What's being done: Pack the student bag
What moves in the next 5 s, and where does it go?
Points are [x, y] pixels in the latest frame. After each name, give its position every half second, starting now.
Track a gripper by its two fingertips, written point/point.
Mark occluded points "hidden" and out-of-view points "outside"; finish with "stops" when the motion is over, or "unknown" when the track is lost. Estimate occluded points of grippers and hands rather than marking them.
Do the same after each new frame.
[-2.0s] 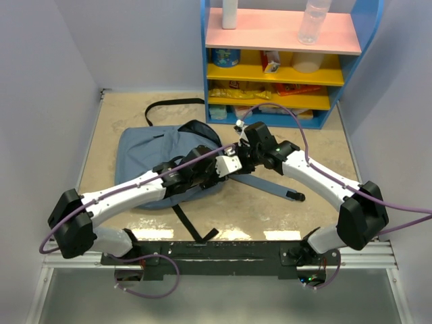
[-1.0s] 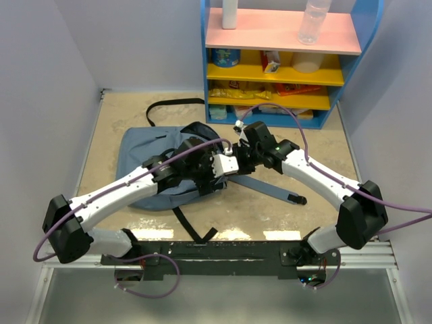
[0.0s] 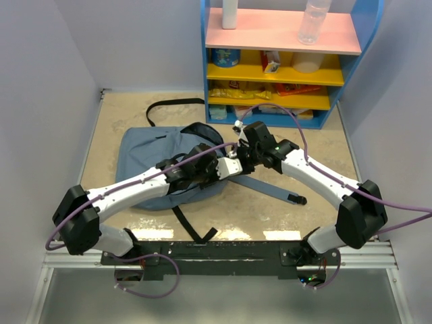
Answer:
blue backpack: [173, 166] [176, 168] [178, 170] [180, 171] [180, 172] [181, 172] [180, 172] [179, 172] [184, 170] [187, 167] [187, 167]
robot's left gripper: [212, 171]/[214, 179] [214, 182]/[214, 182] [213, 190]/[213, 190] [202, 188]/[201, 202] [132, 162]/[143, 181] [116, 176]/[128, 192] [127, 190]/[129, 192] [126, 163]/[126, 163] [148, 136]/[148, 137] [133, 124]/[139, 132] [146, 153]/[150, 159]
robot's right gripper: [226, 174]/[226, 174] [224, 172]/[224, 172] [222, 174]/[222, 174] [232, 182]/[232, 182] [223, 185]/[223, 185] [216, 149]/[238, 145] [222, 155]/[229, 153] [213, 183]/[215, 182] [198, 188]/[214, 184] [185, 170]/[201, 167] [182, 202]/[196, 203]

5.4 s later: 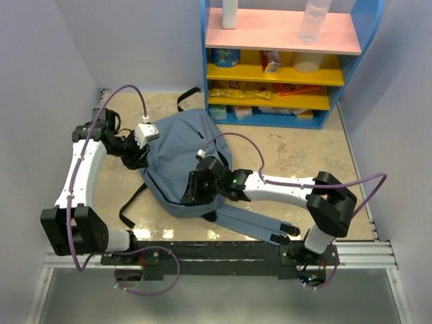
robot's left gripper: [145, 158]/[149, 165] [146, 166]/[148, 172] [149, 165]/[152, 179] [172, 180]/[169, 202] [165, 181]/[163, 198] [152, 173]/[152, 189] [150, 175]/[151, 192] [138, 173]/[142, 187] [139, 171]/[142, 185] [160, 171]/[160, 192] [166, 179]/[164, 196]
robot's right gripper: [182, 203]/[187, 203] [178, 192]/[178, 192] [181, 184]/[181, 184] [184, 172]/[184, 172] [177, 189]/[187, 187] [165, 192]/[173, 187] [168, 194]/[176, 188] [170, 203]/[179, 196] [173, 197]/[174, 197] [176, 191]/[176, 191] [179, 191]/[179, 191]

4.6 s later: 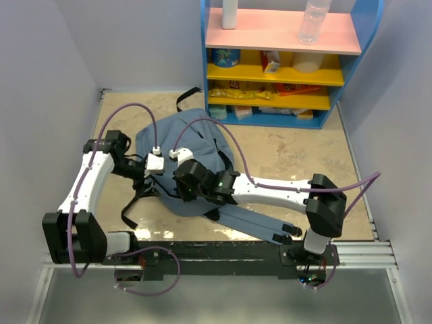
robot's left gripper: [163, 175]/[161, 194] [171, 184]/[169, 195] [173, 188]/[172, 194] [172, 191]/[172, 193] [171, 192]/[171, 192] [170, 191]/[170, 191] [154, 184]/[154, 189] [183, 163]/[182, 187] [200, 170]/[206, 191] [203, 178]/[209, 195] [204, 190]/[204, 190]
robot's right gripper: [178, 191]/[178, 191] [179, 192]/[179, 192] [182, 192]/[182, 192] [183, 191]/[183, 191] [205, 182]/[205, 182] [212, 175]/[212, 175] [216, 170]/[216, 170] stops

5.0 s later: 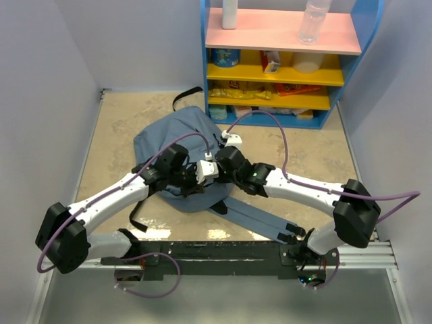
blue backpack: [186, 163] [183, 164] [180, 163] [179, 161] [181, 158] [181, 158] [181, 158] [179, 158] [177, 159] [177, 161] [175, 165]
robot's left gripper: [204, 190]/[204, 190] [195, 196]/[195, 197] [173, 191]/[173, 192] [158, 183]/[158, 193] [195, 168]/[196, 190] [205, 164]/[213, 184] [205, 177]/[205, 178] [199, 179]/[200, 180] [195, 185]/[195, 185] [193, 186]/[193, 187] [183, 200]/[183, 201]
robot's right gripper: [214, 171]/[214, 171] [217, 169]/[217, 169] [205, 167]/[205, 167] [199, 161]/[199, 161] [210, 157]/[210, 157] [211, 157]/[211, 157] [211, 157]/[211, 157] [208, 157]/[208, 157] [208, 160]/[208, 160] [207, 160]/[207, 160] [240, 130]/[240, 130]

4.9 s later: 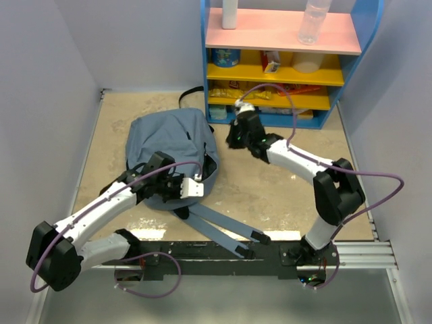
robot's left gripper: [185, 195]/[185, 195] [180, 199]/[178, 218] [157, 143]/[164, 163] [155, 156]/[161, 174] [168, 174]/[171, 194] [166, 172]/[169, 193] [165, 173]/[168, 193] [174, 173]/[175, 194] [177, 175]/[179, 196] stops
robot's right gripper: [227, 141]/[227, 141] [228, 131]/[233, 130] [200, 170]/[203, 169] [203, 200]/[207, 199] [195, 191]/[205, 188] [194, 195]/[204, 192] [189, 193]/[194, 191] [193, 189]/[193, 189] [193, 183]/[193, 183] [199, 184]/[200, 184] [202, 186]/[203, 186]

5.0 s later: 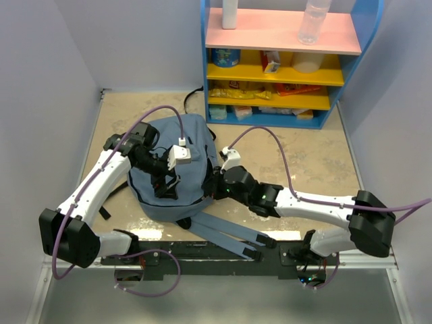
robot's left gripper: [176, 176]/[178, 197] [175, 176]/[178, 197] [191, 191]/[192, 212] [192, 193]/[194, 203] [194, 200]/[195, 203] [192, 192]/[194, 212] [201, 182]/[207, 201] [205, 191]/[206, 195] [201, 188]/[204, 210] [202, 197]/[202, 197] [201, 198]/[201, 198]
robot's right gripper: [202, 186]/[203, 186] [203, 189]/[203, 189] [203, 186]/[203, 186] [206, 182]/[206, 182] [206, 176]/[206, 176] [206, 168]/[206, 168] [209, 168]/[209, 168] [209, 169]/[209, 169] [209, 169]/[209, 169] [209, 169]/[209, 169] [209, 164]/[209, 164]

